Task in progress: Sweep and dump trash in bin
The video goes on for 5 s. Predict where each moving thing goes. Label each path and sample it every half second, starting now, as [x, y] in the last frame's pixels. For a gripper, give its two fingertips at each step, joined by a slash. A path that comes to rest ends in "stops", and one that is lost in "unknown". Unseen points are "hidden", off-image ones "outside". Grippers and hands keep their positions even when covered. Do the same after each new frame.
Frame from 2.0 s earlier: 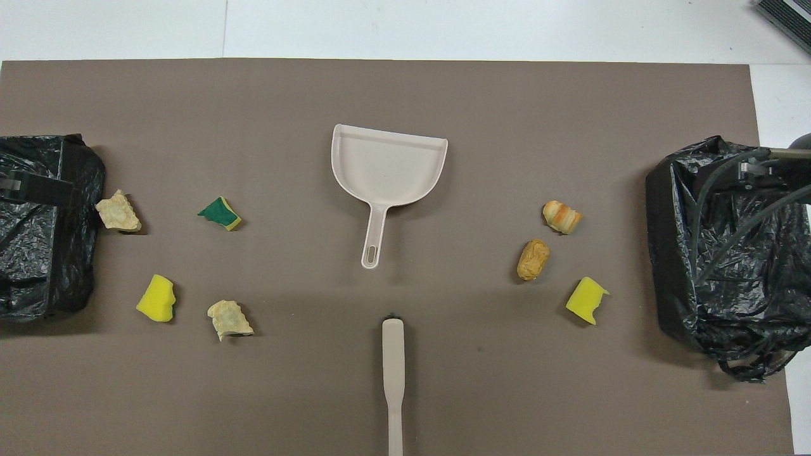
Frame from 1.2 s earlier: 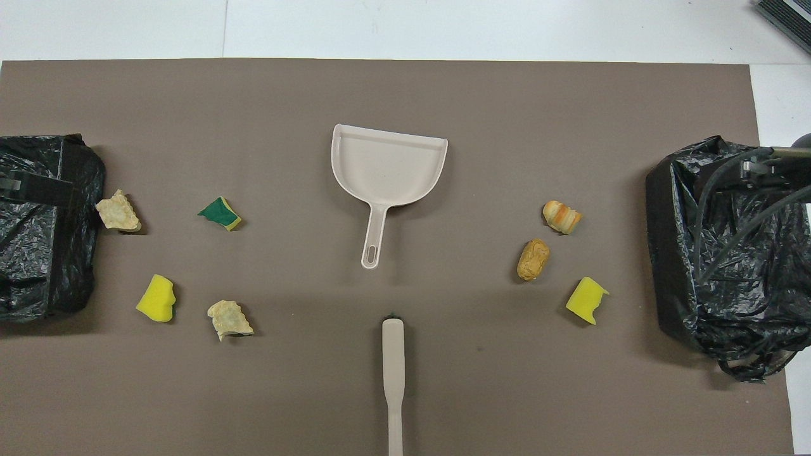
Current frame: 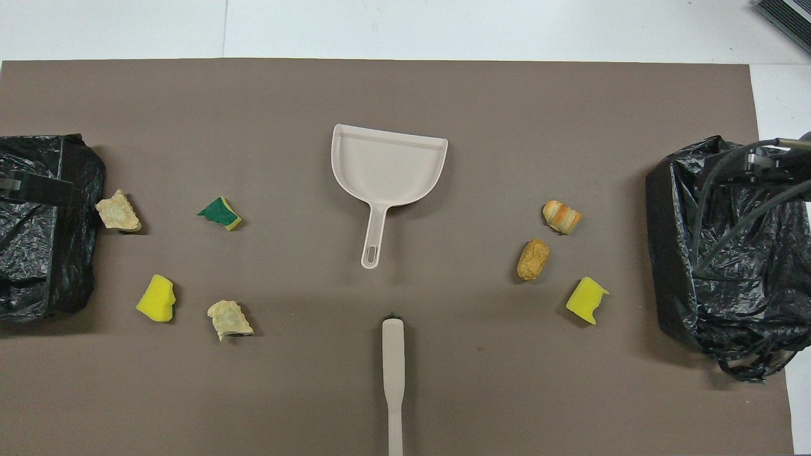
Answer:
robot's right gripper: [775, 193]/[705, 182] [774, 194]/[704, 182] [765, 196]/[696, 185] [767, 198]/[698, 187] [779, 202]/[710, 189] [778, 202]/[709, 189] [777, 202]/[707, 189] [769, 202]/[700, 190] [715, 207]/[647, 199] [589, 231]/[527, 219] [485, 240]/[431, 221]

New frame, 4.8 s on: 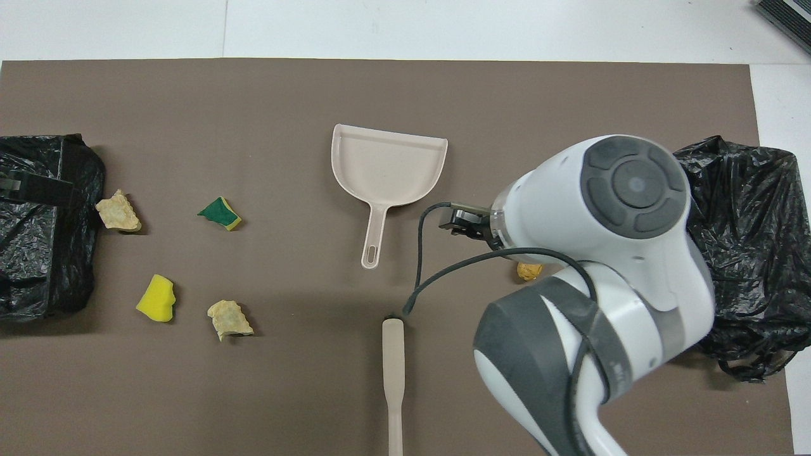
beige dustpan: [388, 177] [388, 177] [388, 177] [391, 176] [393, 174] [426, 134] [460, 117] [481, 122] [492, 130] [483, 161] [461, 213]
beige hand brush: [394, 390] [394, 390] [394, 390] [394, 390] [394, 390] [394, 390] [394, 390] [393, 391] [388, 394] [331, 331] [260, 252]
robot's left gripper: [69, 197]/outside [69, 197]/outside [89, 209]/[14, 197] [189, 314]/[121, 298] [224, 385]/[160, 369] [287, 401]/[226, 393] [384, 423]/[329, 420] [413, 425]/[374, 424] [396, 429]/[383, 429] [341, 367]/[327, 365] [254, 283]/[241, 278]
robot's right gripper: [518, 244]/[460, 227] [445, 239]/[394, 221] [401, 236]/[355, 221] [387, 239]/[348, 230] [382, 236]/[366, 232] [418, 201]/[401, 199] [488, 169]/[471, 172] [529, 164]/[512, 172] [547, 170]/[532, 180] [550, 188]/[537, 200] [536, 217]/[531, 233]

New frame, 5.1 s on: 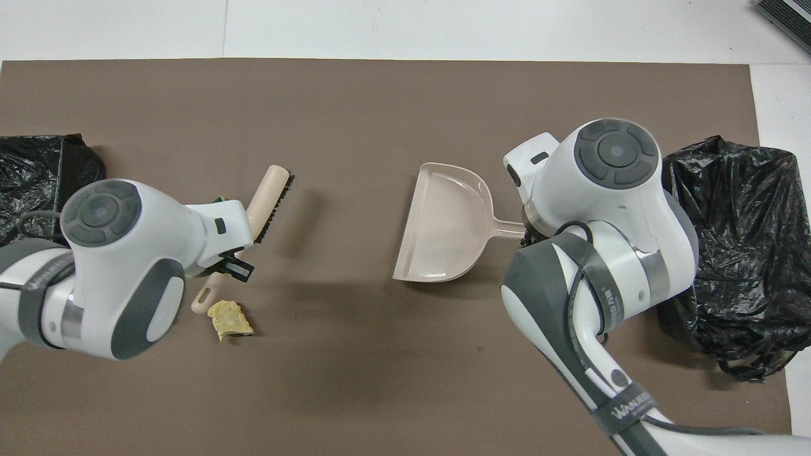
beige dustpan: [456, 224] [433, 265] [435, 270] [426, 279] [423, 282] [416, 282] [416, 282] [416, 282] [416, 282] [418, 282] [427, 278]
beige hand brush: [246, 236] [166, 187] [170, 221] [197, 255] [128, 255] [73, 244] [81, 248] [112, 261] [181, 284] [199, 303] [123, 336]
green and yellow sponge piece: [221, 214] [221, 214] [222, 215] [250, 251] [256, 259] [256, 260] [256, 260] [256, 260] [260, 260] [285, 262] [285, 262]
yellow sponge piece: hidden [157, 299] [157, 299] [157, 299] [157, 299] [157, 299] [157, 299] [159, 300] [169, 304] hidden [176, 306]
pale bread chunk: hidden hidden hidden hidden [118, 213] [118, 213] [123, 217] [130, 223] hidden [249, 269] [248, 269]
robot's left gripper: [235, 264]/[223, 258] [142, 213]/[133, 203] [147, 245]/[140, 235] [183, 287]/[175, 278] [119, 284]/[107, 277] [69, 274]/[53, 270] [73, 272]/[57, 270] [103, 288]/[88, 285] [180, 313]/[166, 309] [184, 339]/[169, 335] [121, 368]/[105, 370]
robot's right gripper: [530, 224]/[527, 241] [506, 248]/[507, 265] [507, 249]/[509, 267] [495, 257]/[498, 274] [491, 262]/[493, 280] [482, 266]/[483, 283] [482, 266]/[483, 283] [482, 266]/[483, 284] [482, 266]/[483, 284] [486, 265]/[487, 283] [498, 264]/[499, 281]

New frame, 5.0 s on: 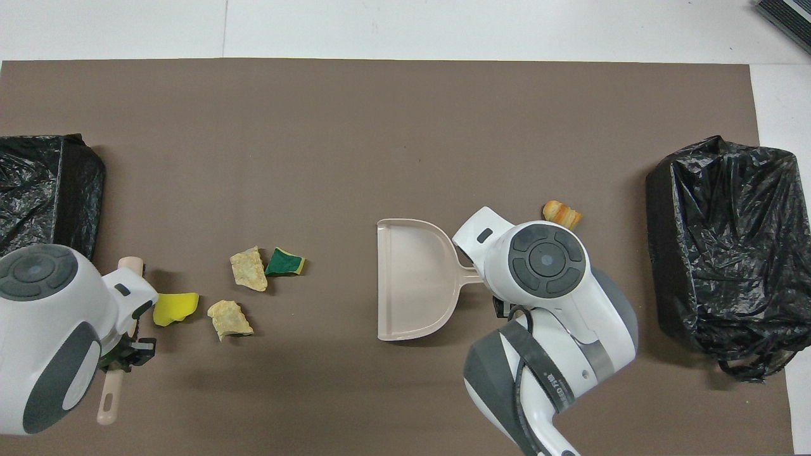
beige dustpan: [427, 279] [431, 276] [433, 274] [433, 274] [423, 279] [414, 283] [416, 282] [444, 269] [461, 257] [461, 252] [459, 250]
beige hand brush: [120, 336] [156, 340] [216, 333] [266, 312] [307, 307] [355, 327] [357, 304] [334, 232] [315, 184] [323, 192] [330, 215]
green and yellow sponge piece: [285, 262] [285, 262] [297, 256] [339, 233] [370, 200] [377, 182] [379, 175] [379, 175] [379, 175] [380, 174] [383, 181]
yellow sponge piece: [175, 307] [190, 299] [231, 281] [278, 260] [327, 247] [378, 256] [402, 257] [429, 242] [444, 228] stops
pale bread chunk: [248, 269] [248, 269] [261, 264] [306, 241] [335, 210] [337, 201] [337, 198] hidden [337, 198] hidden hidden
pale bread chunk: [229, 319] [229, 319] [241, 318] [288, 300] [331, 301] [373, 309] [390, 313] [419, 300] [441, 287] [441, 282] [436, 281]
robot's left gripper: [125, 365]/[109, 366] [144, 376]/[128, 380] [235, 356]/[222, 362] [285, 334]/[272, 339] [319, 331]/[306, 334] [370, 356]/[357, 357] [375, 344]/[361, 345] [330, 254]/[317, 251] [295, 199]/[284, 191] [314, 201]/[304, 193] [313, 237]/[304, 229]
robot's right gripper: [497, 264]/[497, 281] [506, 263]/[507, 280] [504, 263]/[504, 281] [504, 263]/[504, 281] [492, 269]/[492, 286] [479, 276]/[479, 293] [482, 275]/[482, 292] [527, 250]/[528, 267] [536, 227]/[538, 244] [535, 218]/[538, 235] [534, 226]/[536, 243]

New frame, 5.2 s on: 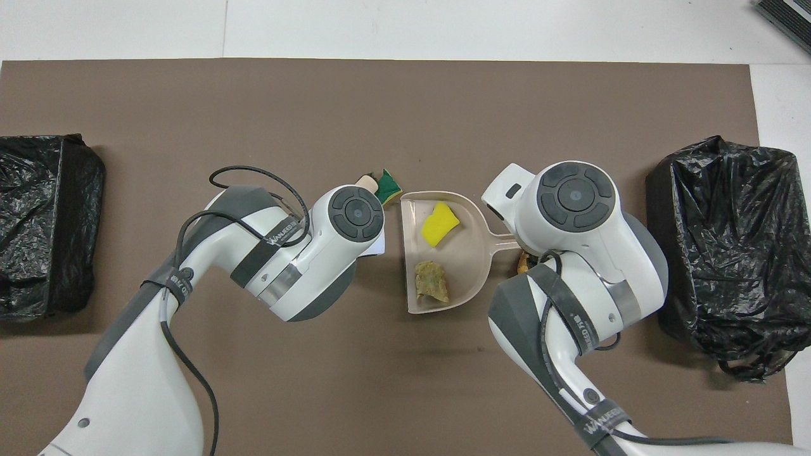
beige dustpan: [456, 251] [460, 251] [462, 251] [454, 254] [451, 254] [452, 255] [452, 257] [453, 257] [455, 254] [462, 238] [483, 221]
beige hand brush: [333, 233] [355, 262] [390, 272] [410, 280] [373, 282] [350, 303] [387, 320] [414, 321] [415, 323] [393, 348] [385, 372]
green and yellow sponge piece: [387, 187] [396, 203] [416, 207] [427, 217] [423, 218] [424, 219] [424, 222] [425, 222] [427, 219] [435, 202] [456, 184]
yellow sponge piece: [440, 224] [444, 226] [454, 226] [455, 229] [450, 228] [452, 229] [452, 231] [452, 230] [452, 226] [458, 210] [480, 193]
pale bread chunk: hidden hidden hidden [390, 284] hidden [394, 283] [405, 280] [430, 281] [446, 279] [453, 267] [474, 251]
pale bread chunk: [431, 282] [433, 283] [438, 281] hidden [438, 284] [439, 285] [444, 286] [457, 270] [467, 252] [475, 237] [497, 221]
robot's left gripper: [310, 257]/[301, 249] [351, 294]/[340, 287] [389, 306]/[377, 301] [423, 302]/[410, 298] [363, 312]/[349, 310] [355, 329]/[343, 333] [400, 347]/[388, 350] [450, 341]/[437, 344] [427, 349]/[413, 352] [390, 378]/[377, 381] [396, 403]/[382, 405]
robot's right gripper: [528, 230]/[530, 247] [534, 238]/[535, 255] [538, 236]/[539, 253] [517, 244]/[517, 261] [521, 233]/[523, 250] [522, 235]/[524, 252] [524, 237]/[525, 254] [524, 238]/[526, 254] [527, 238]/[528, 254] [523, 232]/[523, 248] [563, 210]/[563, 226]

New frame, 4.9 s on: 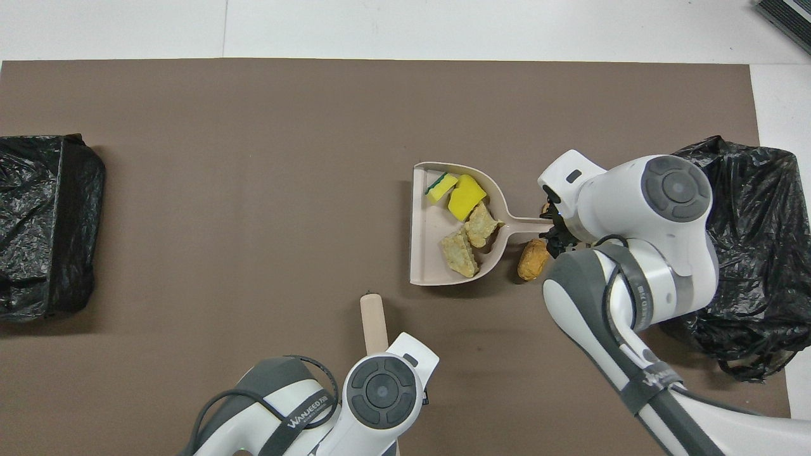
beige dustpan: [468, 224] [544, 216] [648, 224] [750, 238] [797, 258] [801, 265] [802, 264] [798, 253] [772, 229] [713, 207] [644, 189]
green and yellow sponge piece: [442, 187] [512, 180] [612, 188] [710, 202] [741, 220] [713, 223] [705, 218] [704, 218] [703, 222] hidden [706, 222]
yellow sponge piece: [465, 196] [539, 188] [641, 195] [740, 207] [773, 225] [745, 230] [727, 235] [726, 236] [729, 241] hidden [729, 242]
pale bread chunk: [459, 253] [537, 247] [642, 255] [745, 267] [774, 282] [741, 284] [705, 288] stops
pale bread chunk: [482, 224] [559, 217] [664, 225] [764, 237] [795, 251] [769, 253] [732, 263] [732, 266] [734, 276] stops
robot's left gripper: [393, 402]/[379, 404] [397, 404]/[384, 406] [397, 407]/[383, 408] [406, 394]/[369, 394] [343, 318]/[290, 312] [225, 270]/[161, 258] [155, 239]/[81, 228] [139, 233]/[64, 224] [121, 232]/[45, 221] [91, 228]/[14, 219] [81, 225]/[3, 218]
robot's right gripper: [547, 215]/[546, 232] [620, 200]/[621, 218] [739, 199]/[741, 217] outside outside outside outside outside outside outside [694, 228]/[681, 243]

